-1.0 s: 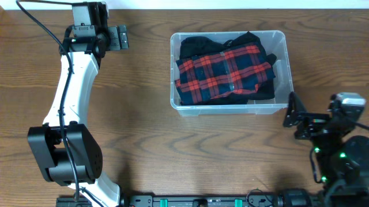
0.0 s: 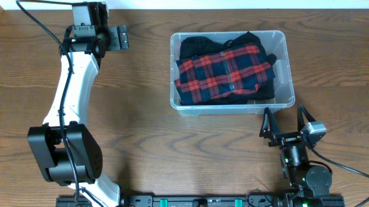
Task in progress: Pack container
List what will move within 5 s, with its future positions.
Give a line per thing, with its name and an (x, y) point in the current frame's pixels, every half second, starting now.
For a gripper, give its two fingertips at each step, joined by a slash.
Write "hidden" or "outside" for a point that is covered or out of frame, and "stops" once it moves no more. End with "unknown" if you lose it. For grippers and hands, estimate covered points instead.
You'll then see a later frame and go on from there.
robot's left gripper: (94, 35)/(123, 34) (94, 35)/(123, 34) (94, 35)/(123, 34) (94, 35)/(123, 34) (94, 35)/(123, 34) (94, 35)/(123, 34) (87, 27)/(118, 25) (73, 35)/(110, 34) (81, 82)/(115, 79) (95, 102)/(124, 97) (100, 112)/(127, 108)
robot's right gripper: (267, 108)/(297, 104) (267, 111)/(297, 107) (261, 116)/(292, 112) (258, 119)/(289, 113) stops

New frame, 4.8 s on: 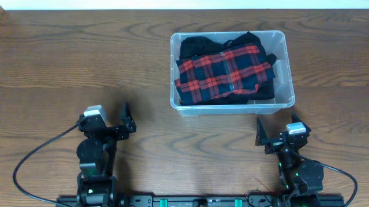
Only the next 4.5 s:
robot's left gripper: (98, 108)/(126, 104) (100, 115)/(128, 111) (99, 119)/(127, 115) (97, 117)/(127, 115) stops

